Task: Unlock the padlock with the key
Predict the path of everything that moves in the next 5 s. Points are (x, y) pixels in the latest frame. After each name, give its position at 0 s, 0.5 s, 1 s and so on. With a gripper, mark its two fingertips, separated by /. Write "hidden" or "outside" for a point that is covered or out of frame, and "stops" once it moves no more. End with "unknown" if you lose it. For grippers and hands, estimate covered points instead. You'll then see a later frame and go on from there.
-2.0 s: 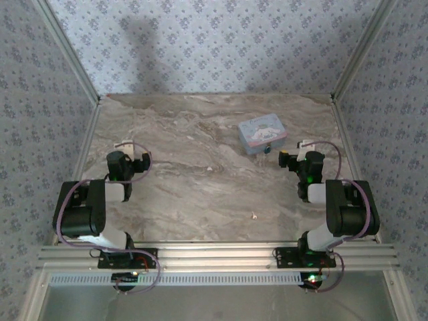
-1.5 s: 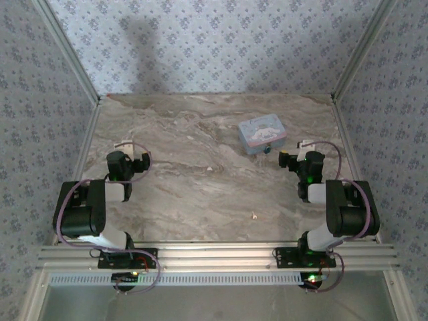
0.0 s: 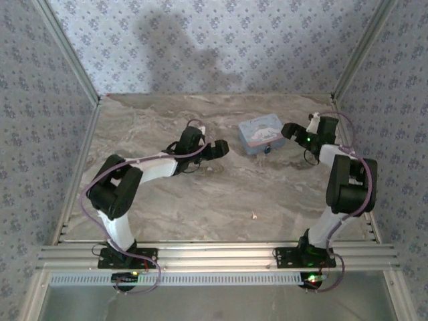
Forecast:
light blue tin box: (263, 133) (253, 137) (244, 142) (235, 146) (219, 159) (214, 162) stops
small teal padlock: (267, 149) (258, 154) (248, 158) (238, 162) (223, 176) stops
robot's left gripper: (210, 152)/(226, 147) (222, 145)/(236, 139) (228, 141)/(239, 137) (216, 152)/(228, 147) (198, 169)/(211, 164) (189, 169)/(207, 163) (178, 161)/(198, 157) (178, 164)/(198, 160) stops
robot's right gripper: (284, 129)/(300, 137) (265, 129)/(278, 133) (256, 135)/(268, 138) (244, 145)/(256, 147) (225, 159)/(238, 158) (226, 158)/(244, 157) (238, 166)/(259, 164) (244, 213)/(264, 209) (246, 220)/(261, 216) (249, 220)/(259, 216) (251, 219)/(257, 217)

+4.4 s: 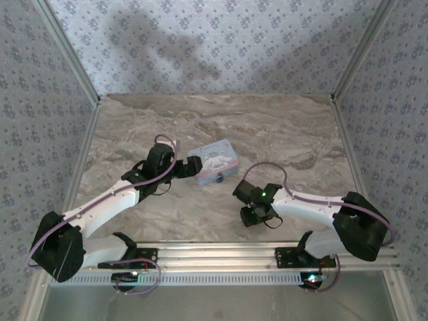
small silver key: hidden hidden hidden hidden (242, 177) (236, 176) (235, 175) (235, 173) (234, 164) (232, 159) (231, 159)
robot's left gripper: (179, 165)/(199, 162) (179, 165)/(199, 162) (179, 165)/(199, 162) (180, 166)/(200, 162) (200, 160)/(212, 159) (221, 162)/(228, 164) (232, 166)/(237, 169) (235, 169)/(236, 170) (233, 163)/(233, 163) (230, 156)/(230, 156) (230, 157)/(230, 157)
robot's right gripper: (248, 220)/(259, 216) (250, 220)/(257, 217) (252, 218)/(255, 217) (254, 214)/(255, 214) (246, 181)/(247, 181) (237, 177)/(237, 177) (233, 175)/(233, 175) (232, 175)/(232, 175) (236, 171)/(239, 166) (230, 172)/(233, 167) (227, 167)/(229, 164)

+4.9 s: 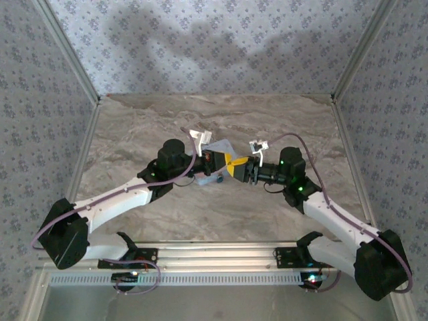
light blue tin box: (214, 162) (214, 162) (214, 162) (214, 162) (214, 162) (214, 162) (217, 163) (220, 165) (218, 169) (215, 171) (215, 171)
small teal padlock: (220, 178) (220, 178) (220, 178) (220, 178) (220, 178) (220, 178) (221, 180) (223, 181) (215, 187) (210, 189) (210, 189)
small silver key: (231, 159) (231, 159) (231, 161) (232, 163) (243, 168) hidden hidden hidden hidden hidden hidden
robot's left gripper: (230, 156)/(230, 156) (230, 156)/(230, 156) (231, 156)/(231, 156) (231, 157)/(231, 157) (217, 153)/(225, 154) (229, 151)/(239, 154) (233, 156)/(244, 160) (236, 161)/(246, 166) (234, 175)/(241, 180) (226, 180)/(234, 185) (204, 171)/(216, 175)
robot's right gripper: (227, 167)/(230, 164) (227, 166)/(228, 165) (231, 165)/(231, 164) (235, 164)/(235, 163) (247, 168)/(247, 168) (272, 178)/(273, 178) (277, 180)/(277, 180) (278, 181)/(278, 181) (277, 181)/(278, 181) (266, 179)/(266, 179) (241, 176)/(242, 176)

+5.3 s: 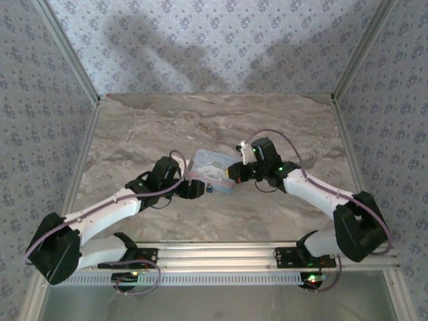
small silver key: (223, 171) (216, 171) stops
robot's left gripper: (190, 184)/(203, 186) (196, 190)/(208, 192) (199, 192)/(211, 194) (201, 186)/(212, 189) (202, 187)/(211, 189) (204, 186)/(211, 188) (205, 186)/(212, 188) stops
robot's right gripper: (227, 172)/(227, 172) (219, 173)/(219, 173) stops

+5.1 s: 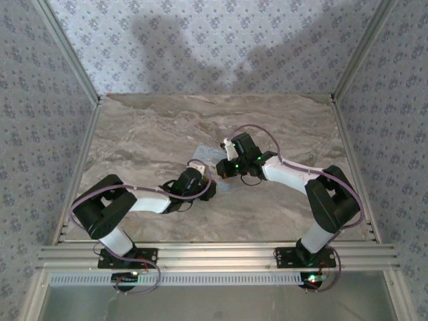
small silver key: (214, 170) (214, 170) (221, 171) (226, 178) (227, 188) (227, 189) (226, 186) (225, 184) (223, 183) stops
robot's left gripper: (208, 186)/(214, 186) (208, 185)/(213, 186) (208, 185)/(211, 185) (211, 181)/(214, 180) (212, 181)/(215, 180) (214, 180)/(217, 178) stops
robot's right gripper: (217, 171)/(217, 171) (217, 171)/(217, 171) (220, 166)/(220, 166) (229, 181)/(229, 180) (230, 191)/(231, 190) (229, 191)/(230, 191) (228, 189)/(228, 189) (228, 186)/(228, 186) (226, 184)/(226, 184) stops

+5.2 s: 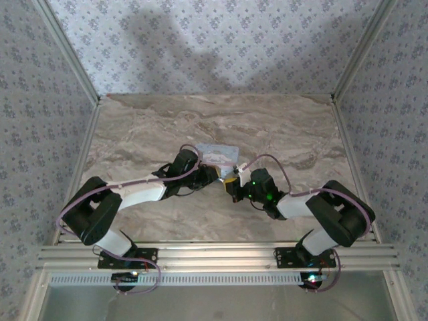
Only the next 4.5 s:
small silver key: (222, 181) (221, 180) (220, 179) (219, 177) (220, 179) (220, 181) (218, 185) (216, 186) (214, 187) (212, 187)
robot's left gripper: (215, 178)/(218, 176) (215, 178)/(218, 176) (214, 176)/(217, 174) (215, 174)/(218, 173) (216, 177)/(219, 175) (215, 180)/(220, 177) (205, 178)/(215, 171) (200, 184)/(208, 178) (208, 188)/(214, 182) (211, 185)/(214, 182)
robot's right gripper: (224, 183)/(225, 182) (223, 182)/(224, 182) (221, 180)/(222, 180) (220, 178)/(221, 177) (221, 180)/(222, 180) (221, 185)/(222, 185) (218, 187)/(219, 187) (216, 188)/(217, 188) stops

